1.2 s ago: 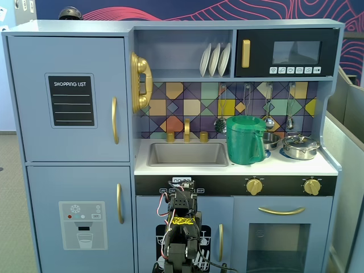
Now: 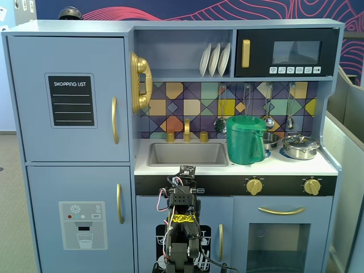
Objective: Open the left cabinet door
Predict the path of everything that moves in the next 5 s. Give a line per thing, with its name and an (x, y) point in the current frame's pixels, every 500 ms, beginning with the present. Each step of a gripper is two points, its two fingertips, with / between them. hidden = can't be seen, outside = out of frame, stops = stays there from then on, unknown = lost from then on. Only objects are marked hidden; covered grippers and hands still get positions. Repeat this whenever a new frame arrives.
gripper: (191, 218)/(190, 218) (193, 205)/(192, 205) (188, 193)/(186, 193) (168, 156)/(166, 156) (139, 140)/(138, 141) (128, 137)/(126, 138) (119, 131)/(114, 134) (106, 127)/(101, 130) (91, 135)/(87, 139) (80, 140)/(77, 144) (102, 148)/(98, 152)

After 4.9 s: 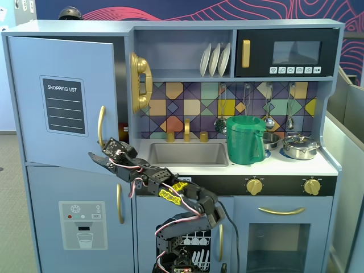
blue cabinet door with shopping list: (67, 104) (67, 104) (67, 104) (67, 104) (65, 105) (61, 106) (56, 108) (52, 110) stops
gripper: (96, 147)/(93, 152) (116, 145)/(112, 149) (141, 142)/(138, 145) (143, 138)/(139, 140) (123, 132)/(120, 135) (106, 143)/(104, 146) (87, 150)/(86, 153) (81, 155)/(79, 159) (131, 141)/(128, 144) (177, 170)/(174, 171) (193, 226)/(190, 226)

